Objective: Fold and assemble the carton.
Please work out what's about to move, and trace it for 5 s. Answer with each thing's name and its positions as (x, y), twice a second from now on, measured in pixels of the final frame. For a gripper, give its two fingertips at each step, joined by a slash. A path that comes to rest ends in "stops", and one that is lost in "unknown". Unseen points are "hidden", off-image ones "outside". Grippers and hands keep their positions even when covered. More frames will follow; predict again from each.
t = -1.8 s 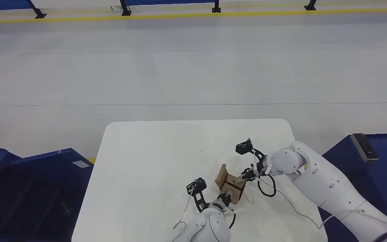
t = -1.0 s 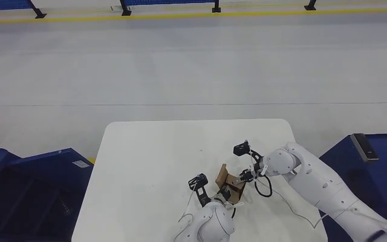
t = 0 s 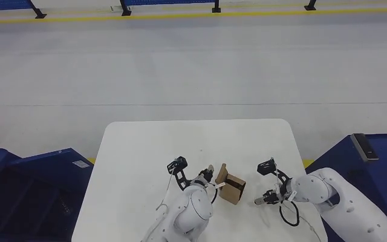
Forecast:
small brown cardboard carton: (230, 186) (235, 189) (239, 192) (239, 192) (239, 192) (237, 193) (231, 193) (229, 194) stops
left gripper: (211, 165)/(191, 182) (219, 174)/(198, 189) (228, 183)/(205, 196) (222, 179)/(199, 194) (226, 178)/(200, 192) (231, 182)/(203, 193) (227, 180)/(199, 192) (228, 182)/(199, 193) (229, 185)/(201, 196) stops
right gripper: (255, 201)/(255, 203) (250, 196)/(250, 199) (245, 192)/(245, 194) (250, 194)/(251, 197) (255, 194)/(255, 197) (248, 190)/(249, 192) (242, 190)/(243, 192) (240, 191)/(241, 193) (242, 190)/(243, 192) (242, 188)/(243, 190) (240, 188)/(241, 190)

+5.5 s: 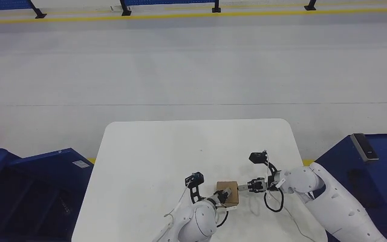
left gripper: (230, 188)/(202, 198) (230, 189)/(202, 198) (230, 184)/(200, 194) (233, 177)/(200, 183) (228, 183)/(198, 180) (222, 200)/(199, 180) (221, 211)/(208, 187) (220, 211)/(211, 186) (220, 210)/(211, 186) (219, 205)/(211, 186) (218, 202)/(211, 187)
right gripper: (238, 188)/(238, 189) (236, 187)/(236, 189) (235, 189)/(235, 191) (232, 182)/(233, 184) (235, 177)/(238, 187) (239, 167)/(245, 190) (233, 162)/(238, 189) (225, 160)/(231, 187) (223, 160)/(230, 187) (226, 156)/(231, 183) (234, 150)/(234, 178)

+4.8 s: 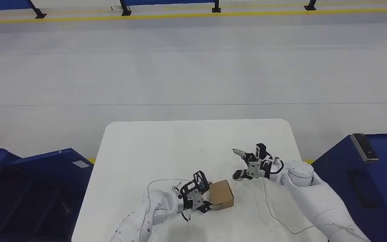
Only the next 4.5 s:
small brown cardboard carton: (221, 195) (217, 193) (213, 191) (210, 188) (208, 186) stops
left gripper: (220, 205)/(211, 186) (216, 196)/(210, 189) (213, 188)/(209, 192) (213, 189)/(208, 186) (213, 190)/(207, 179) (213, 191)/(207, 174) stops

